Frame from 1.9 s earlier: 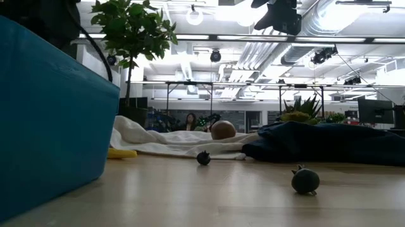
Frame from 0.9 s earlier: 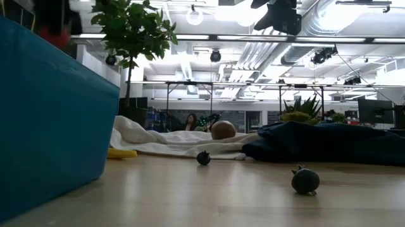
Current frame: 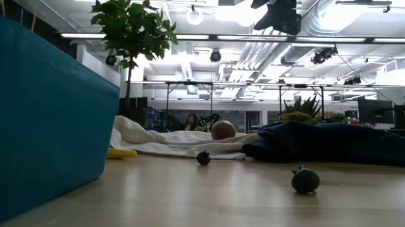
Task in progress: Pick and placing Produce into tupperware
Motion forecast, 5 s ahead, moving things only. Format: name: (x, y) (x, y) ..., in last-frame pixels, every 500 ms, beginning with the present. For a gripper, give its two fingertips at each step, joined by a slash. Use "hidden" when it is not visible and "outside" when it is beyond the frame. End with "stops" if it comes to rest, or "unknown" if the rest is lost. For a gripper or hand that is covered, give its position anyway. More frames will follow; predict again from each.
red produce with green leaves: hidden hidden (20, 15) (19, 48) hidden hidden hidden hidden hidden hidden hidden
robot's left gripper: outside outside (30, 3)/outside (19, 78)/outside (29, 81)/outside (11, 82)/outside outside outside outside outside outside
robot's right gripper: (253, 10)/(256, 29) (254, 10)/(256, 28) (254, 11)/(256, 29) (255, 11)/(256, 29) (255, 11)/(256, 29) (240, 3)/(244, 22) outside outside outside (203, 29)/(219, 36) (204, 71)/(227, 76)

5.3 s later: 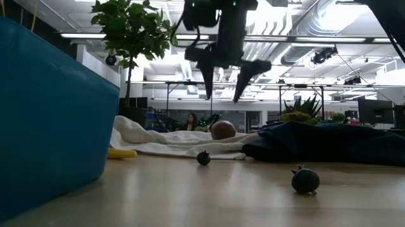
brown round fruit: (223, 131) (223, 131) (223, 131) (223, 131) (223, 131) (212, 113) (182, 64) hidden hidden hidden hidden
robot's right gripper: (210, 98)/(234, 102) (211, 117)/(235, 122) (210, 121)/(234, 125) (210, 136)/(235, 139) (212, 137)/(232, 139) (206, 124)/(225, 127) (172, 68)/(191, 79) outside outside outside outside

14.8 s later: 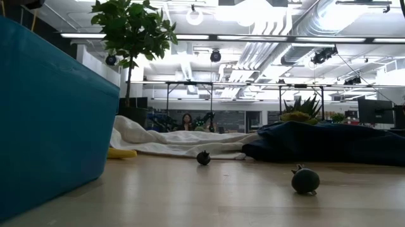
robot's left gripper: outside outside (6, 11)/outside outside outside outside outside outside outside outside outside

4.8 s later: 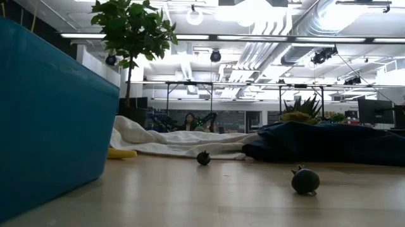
robot's right gripper: outside outside outside (256, 16)/(256, 16) (262, 24)/(262, 24) (294, 2)/(294, 2) (302, 12)/(302, 12) (364, 52)/(364, 52) outside outside/(372, 138) (401, 183)/(358, 174)

